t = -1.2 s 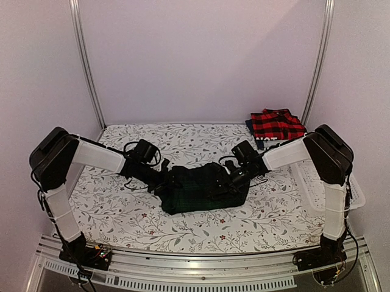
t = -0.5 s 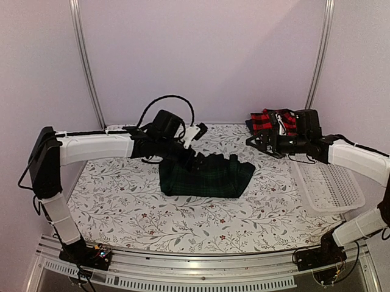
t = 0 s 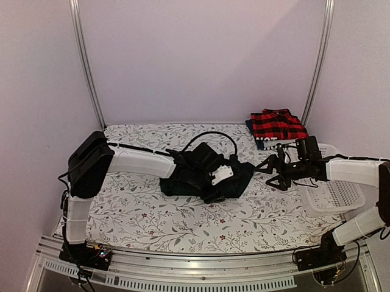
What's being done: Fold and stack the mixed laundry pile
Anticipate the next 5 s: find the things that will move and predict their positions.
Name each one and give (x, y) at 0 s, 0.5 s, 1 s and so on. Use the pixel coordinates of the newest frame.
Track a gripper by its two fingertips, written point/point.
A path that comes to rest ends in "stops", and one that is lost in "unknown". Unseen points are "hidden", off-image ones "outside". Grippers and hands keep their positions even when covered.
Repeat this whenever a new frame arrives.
dark green plaid garment: (205, 177) (208, 179) (208, 180) (201, 177) (201, 169) (205, 162) (216, 155) (248, 126) (251, 116) (252, 116) (258, 109)
robot's left gripper: (219, 186)/(223, 200) (229, 192)/(229, 193) (229, 193)/(229, 193) (219, 177)/(227, 188) (159, 180)/(177, 179) (173, 184)/(188, 174) (202, 169)/(203, 168) (235, 138)/(235, 137) (238, 133)/(239, 133) (227, 142)/(233, 132) (226, 146)/(232, 135)
robot's right gripper: (255, 169)/(266, 183) (243, 182)/(255, 198) (225, 175)/(233, 191) (221, 185)/(222, 186) (224, 168)/(225, 169) (228, 160)/(230, 160) (234, 154)/(236, 154) (261, 126)/(263, 126) (269, 112)/(271, 111) (266, 111)/(268, 111) (269, 106)/(270, 105)

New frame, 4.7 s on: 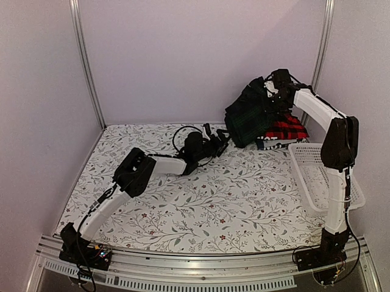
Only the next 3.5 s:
dark green plaid garment: (253, 116) (261, 105) (267, 110) (273, 119) stops
robot's left gripper: (226, 144)/(232, 133) (226, 146)/(232, 136) (225, 147)/(231, 136) (221, 149)/(228, 139) (200, 153)/(212, 143) (167, 125)/(180, 115) (139, 101)/(159, 96) (122, 162)/(143, 159)
robot's right gripper: (266, 108)/(268, 107) (274, 100)/(276, 100) (288, 102)/(290, 102) (296, 122)/(298, 123) (299, 122)/(311, 127) (305, 99)/(318, 105) (284, 105)/(298, 112) (264, 159)/(278, 163)

